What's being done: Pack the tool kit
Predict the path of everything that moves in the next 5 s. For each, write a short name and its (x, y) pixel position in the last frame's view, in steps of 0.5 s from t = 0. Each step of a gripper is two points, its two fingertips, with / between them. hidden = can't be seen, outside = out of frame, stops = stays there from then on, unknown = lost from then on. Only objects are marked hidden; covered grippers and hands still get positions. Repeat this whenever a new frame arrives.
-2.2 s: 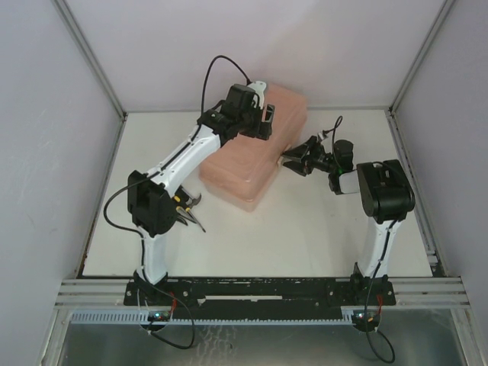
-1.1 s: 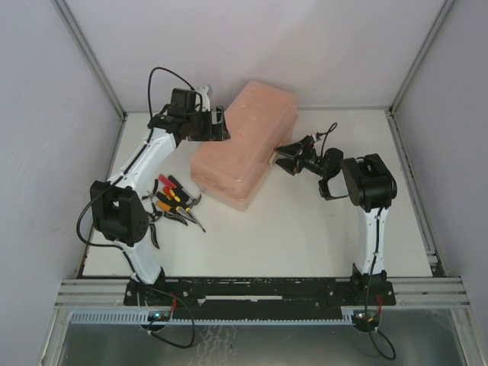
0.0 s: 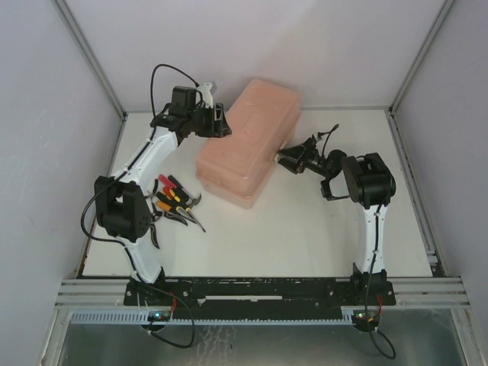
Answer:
robot's right gripper: (277, 152)/(276, 158) (278, 152)/(277, 158) (278, 151)/(278, 158) (279, 151)/(281, 156) (278, 150)/(280, 158) (280, 147)/(279, 154) (280, 145)/(280, 153) (280, 145)/(283, 150) (282, 137)/(282, 149) (283, 134)/(281, 144) (282, 136)/(281, 144)

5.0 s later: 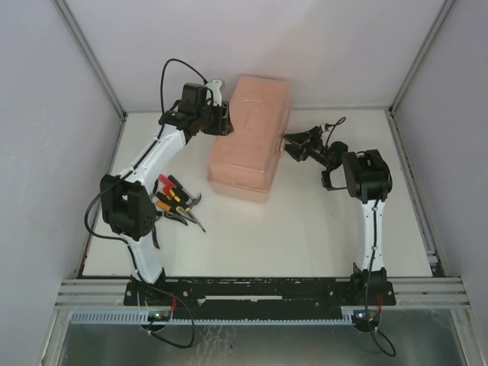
pink plastic toolbox: (250, 139) (250, 139) (249, 139) (250, 139) (250, 139) (249, 139) (250, 140) (261, 144) (279, 161) (289, 177) (291, 181)
robot's left gripper: (224, 130)/(235, 132) (224, 130)/(235, 132) (224, 130)/(235, 132) (224, 130)/(235, 132) (224, 130)/(234, 132) (224, 130)/(234, 132) (223, 130)/(234, 132) (233, 132)/(243, 135) (250, 148)/(263, 152) (262, 168)/(278, 174) (243, 170)/(264, 178)
robot's right gripper: (282, 136)/(281, 144) (281, 137)/(280, 143) (280, 137)/(282, 143) (281, 136)/(285, 143) (280, 138)/(284, 147) (279, 138)/(280, 148) (280, 140)/(283, 151) (290, 154)/(298, 166) (307, 175)/(318, 184) (321, 186)/(335, 193) (316, 197)/(328, 203)

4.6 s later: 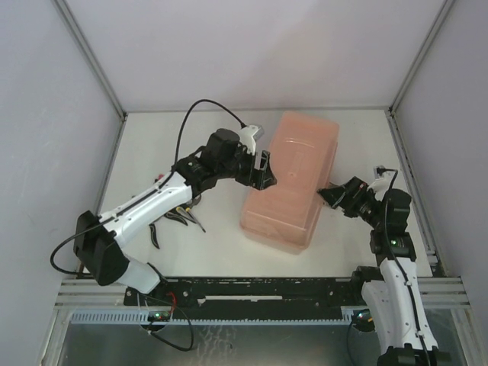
pink plastic toolbox: (291, 181) (291, 181) (291, 181) (290, 181) (286, 180) (285, 179) (284, 179) (283, 178) (282, 176) (281, 174) (280, 172)
robot's left gripper: (258, 173)/(276, 180) (231, 169)/(252, 173) (237, 178)/(250, 176) (242, 175)/(253, 173) (247, 180)/(259, 181) (247, 184)/(260, 185) (246, 183)/(260, 185) (246, 180)/(259, 182) (245, 177)/(259, 179) (240, 166)/(251, 165) (235, 161)/(243, 158)
robot's right gripper: (319, 191)/(331, 197) (315, 198)/(326, 204) (317, 199)/(326, 208) (315, 201)/(319, 209) (312, 197)/(317, 206) (313, 209)/(315, 219) (309, 205)/(308, 214) (307, 205)/(306, 213) (308, 204)/(306, 210) (301, 200)/(301, 202) (296, 192)/(298, 191)

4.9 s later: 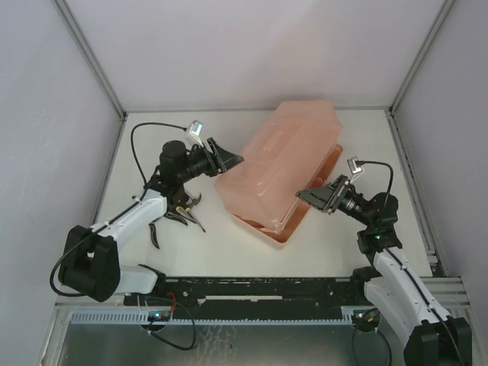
pink plastic toolbox: (280, 172) (278, 170) (275, 167) (273, 167) (274, 170) (273, 172) (273, 172) (274, 170) (280, 163) (286, 158) (288, 156)
robot's left gripper: (235, 162)/(243, 159) (229, 158)/(237, 155) (222, 152)/(229, 149) (222, 171)/(229, 165) (218, 174)/(226, 168) (213, 185)/(221, 178) (215, 172)/(225, 166) (223, 168)/(233, 162) (229, 147)/(240, 139) (198, 145)/(212, 135) (170, 169)/(190, 158)
robot's right gripper: (297, 193)/(299, 192) (288, 184)/(291, 183) (269, 167)/(277, 164) (241, 152)/(254, 148) (250, 144)/(269, 139) (333, 177)/(358, 187) (339, 207)/(351, 213) (342, 215)/(342, 215) (345, 203)/(345, 203) (346, 203)/(346, 203) (341, 201)/(342, 201)

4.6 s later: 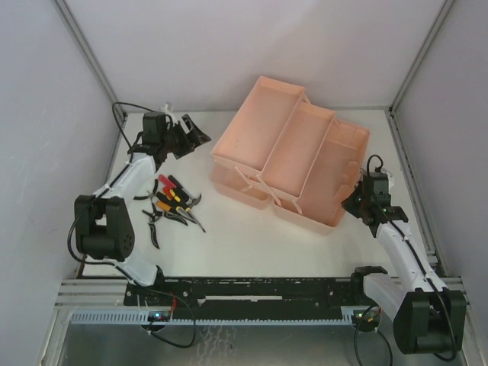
yellow and black screwdriver: (187, 210) (187, 210) (187, 210) (187, 210) (187, 210) (186, 214) (184, 220) (190, 219) stops
robot's left gripper: (194, 148)/(209, 138) (159, 180)/(179, 169) (155, 216)/(175, 200) (164, 198)/(182, 185) (173, 202)/(187, 192) (174, 201)/(182, 195) (173, 208)/(178, 204) (155, 203)/(171, 190) (150, 187)/(163, 179) (153, 190)/(164, 183) (152, 185)/(163, 180)
robot's right gripper: (345, 203)/(345, 203) (336, 197)/(344, 203) (346, 190)/(365, 198) (344, 201)/(363, 208) (342, 199)/(361, 208) (343, 199)/(362, 208) (345, 197)/(365, 207) (345, 196)/(365, 206) (344, 195)/(364, 204) (342, 195)/(362, 204) (340, 194)/(360, 203)

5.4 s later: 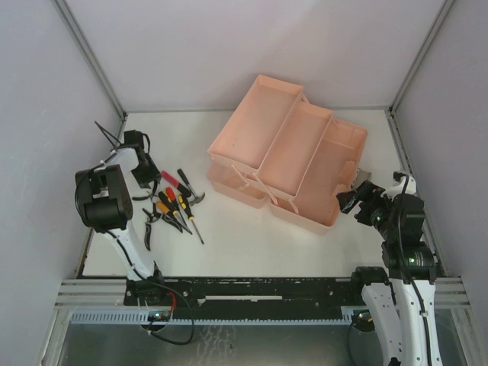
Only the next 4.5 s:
small black pliers: (147, 192) (147, 194) (151, 197) (141, 180) (171, 140) (233, 109) (261, 125) (264, 123) stops
robot's left gripper: (151, 187)/(158, 183) (151, 188)/(158, 184) (154, 186)/(156, 185) (142, 166)/(144, 165) (173, 127)/(176, 127) (248, 95)/(251, 96) (271, 110)/(274, 111) (265, 103)/(278, 109) (143, 162)/(165, 152) (141, 221)/(161, 205)
robot's right gripper: (340, 194)/(360, 203) (339, 194)/(360, 203) (339, 194)/(359, 203) (337, 195)/(357, 203) (330, 196)/(348, 201) stops

